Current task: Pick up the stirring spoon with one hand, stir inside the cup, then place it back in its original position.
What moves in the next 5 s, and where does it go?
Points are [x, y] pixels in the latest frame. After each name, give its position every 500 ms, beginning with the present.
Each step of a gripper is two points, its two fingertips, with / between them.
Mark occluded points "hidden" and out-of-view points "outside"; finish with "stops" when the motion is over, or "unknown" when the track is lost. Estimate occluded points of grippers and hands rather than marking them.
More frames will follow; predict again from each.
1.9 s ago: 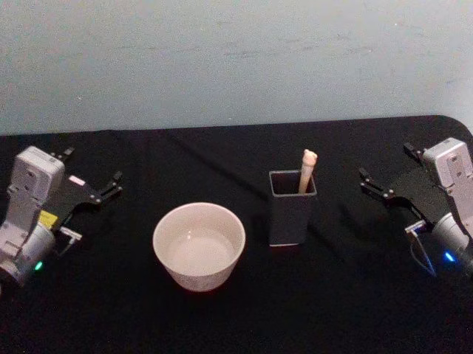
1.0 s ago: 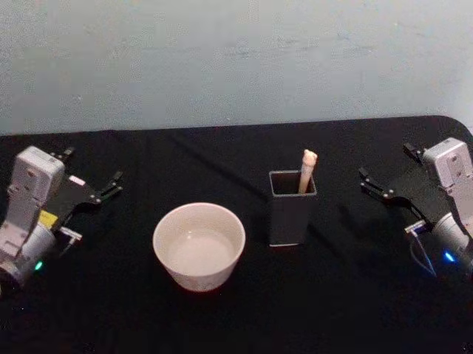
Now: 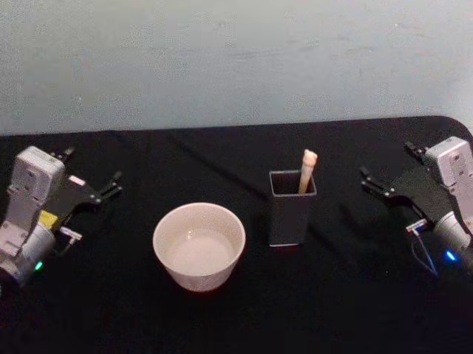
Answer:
robot's right gripper: [367, 170]/[409, 146] [365, 177]/[404, 152] [337, 200]/[371, 169] [305, 195]/[337, 165] [294, 177]/[327, 152] [291, 169]/[325, 146] [292, 167]/[325, 145] [294, 165]/[322, 147] [302, 160]/[315, 152] [305, 159]/[313, 154] [305, 157]/[312, 152]

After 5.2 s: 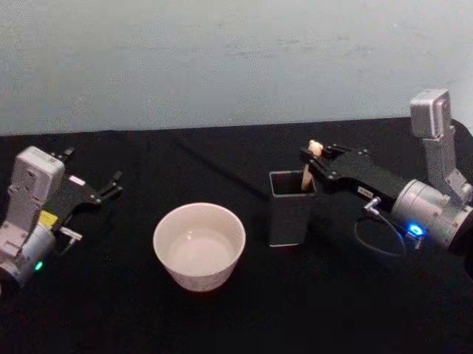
metal spoon with beige handle: [305, 187] [303, 165] [276, 153] [247, 155] [219, 204] [199, 223] [186, 217] [204, 204] [218, 222] [205, 234] [208, 215]
robot's right gripper: [307, 150]/[314, 145] [318, 119]/[326, 114] [306, 79]/[314, 75] [251, 116]/[258, 109] [218, 172]/[224, 163] [192, 197]/[198, 188] [174, 183]/[180, 175] [198, 168]/[205, 160] [215, 190]/[222, 181] [190, 207]/[196, 198] [176, 179]/[183, 171]

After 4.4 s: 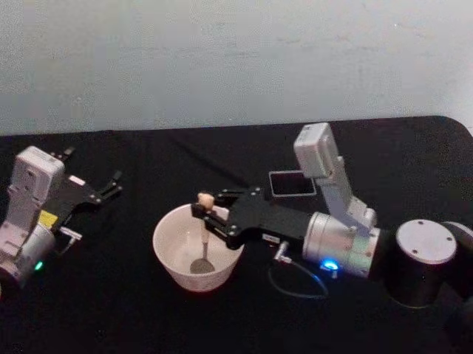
metal spoon with beige handle: [204, 237] [207, 219] [210, 200] [200, 209] [189, 218] [192, 212] [220, 205] [220, 228] [191, 233] [203, 213] [225, 202]
robot's right gripper: [198, 205]/[204, 197] [173, 187]/[180, 179] [203, 165]/[210, 158] [217, 186]/[224, 178] [186, 206]/[192, 197] [182, 174]/[189, 167] [220, 170]/[226, 162] [218, 203]/[224, 194] [185, 207]/[191, 198] [188, 169]/[194, 162] [222, 171]/[229, 163]

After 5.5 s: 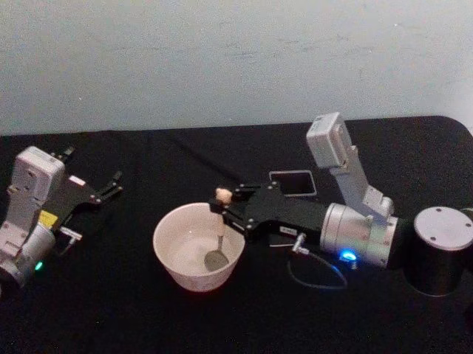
metal spoon with beige handle: [220, 232] [202, 219] [222, 182] [266, 147] [304, 136] [312, 146] [306, 165] [301, 184] [300, 189] stops
robot's right gripper: [214, 201]/[220, 193] [200, 185]/[206, 177] [227, 144]/[234, 139] [282, 102]/[289, 99] [325, 91]/[332, 88] [327, 107]/[334, 103] [316, 134]/[324, 130] [308, 152]/[315, 148] [305, 158]/[313, 155] stops

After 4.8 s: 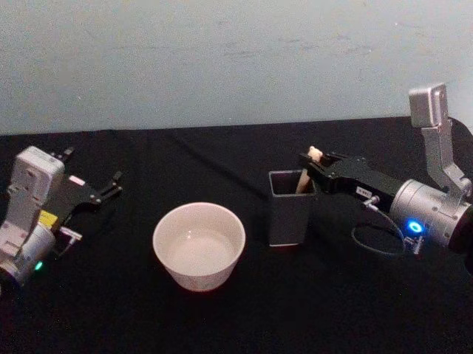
robot's right gripper: [306, 158]/[313, 154] [301, 159]/[315, 152] [293, 162]/[322, 149] [293, 163]/[325, 147] [336, 101]/[385, 87] [345, 166]/[390, 149] [346, 178]/[390, 161] stops

